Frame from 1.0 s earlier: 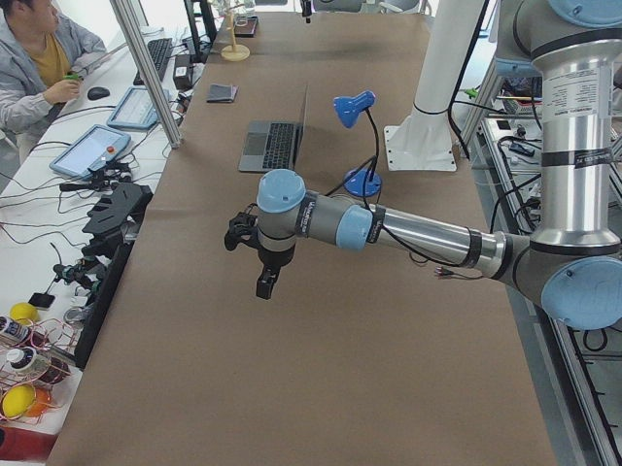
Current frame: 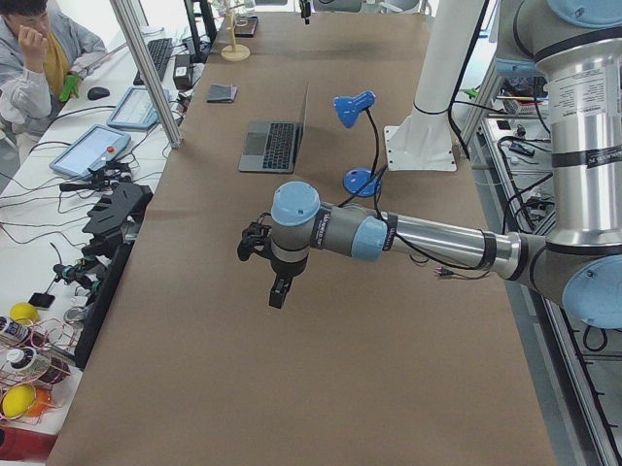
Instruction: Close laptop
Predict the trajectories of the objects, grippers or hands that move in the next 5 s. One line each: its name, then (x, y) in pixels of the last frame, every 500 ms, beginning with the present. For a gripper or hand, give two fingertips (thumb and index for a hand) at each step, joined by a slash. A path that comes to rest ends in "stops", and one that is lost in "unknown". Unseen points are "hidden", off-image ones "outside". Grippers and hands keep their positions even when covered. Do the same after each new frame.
left gripper: (275, 308)/(276, 304) (285, 289)/(286, 285) (301, 231)/(302, 229) (316, 174)/(317, 172) (324, 151)/(325, 149) (319, 139)/(320, 137) (311, 132)/(312, 130) (301, 129)/(302, 127) (288, 128)/(289, 126) (267, 138)/(268, 136) (250, 147)/(251, 145)
right gripper: (307, 24)/(307, 22) (306, 27)/(307, 25) (314, 42)/(315, 40) (322, 56)/(323, 54) (330, 70)/(331, 68) (326, 78)/(327, 76) (317, 82)/(318, 80) (307, 82)/(308, 80) (295, 82)/(296, 80) (274, 94)/(275, 92) (258, 105)/(259, 103)
bystander's hand: (44, 37)/(40, 31) (43, 38)/(22, 25) (44, 37)/(22, 26) (45, 36)/(23, 26) (46, 38)/(25, 29) (43, 33)/(28, 27) (42, 29)/(30, 26) (42, 28)/(30, 26) (43, 27)/(31, 26) (43, 34)/(28, 33) (43, 39)/(25, 37)

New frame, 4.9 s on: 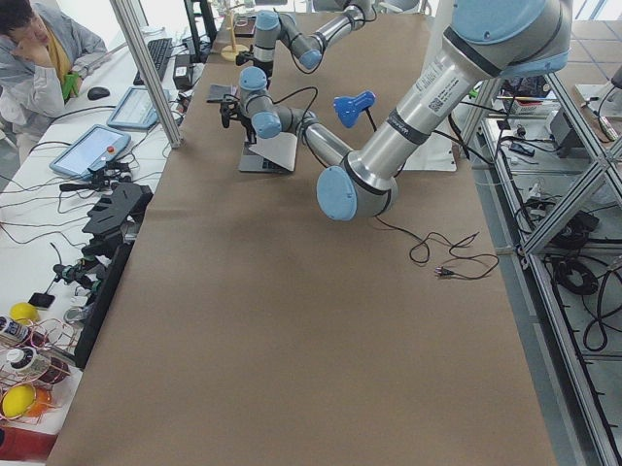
left gripper: (251, 146)/(252, 144) (246, 153)/(247, 151) (243, 157)/(244, 155) (244, 158)/(245, 156) (247, 170)/(248, 168) (254, 229)/(255, 227) (267, 277)/(268, 274) (284, 319)/(285, 316) (297, 354)/(298, 350) (296, 357)/(296, 352) (293, 354)/(293, 350)
right gripper: (259, 103)/(259, 101) (255, 113)/(256, 111) (254, 112)/(255, 110) (257, 88)/(258, 86) (268, 58)/(268, 56) (295, 33)/(296, 31) outside outside outside outside outside
bystander's hand: (43, 40)/(25, 38) (44, 38)/(25, 35) (45, 36)/(25, 32) (47, 34)/(26, 29) (47, 33)/(27, 27) (45, 32)/(25, 26) (42, 33)/(21, 26) (40, 33)/(16, 26) (39, 36)/(17, 28) (46, 47)/(39, 42) (67, 89)/(74, 93)

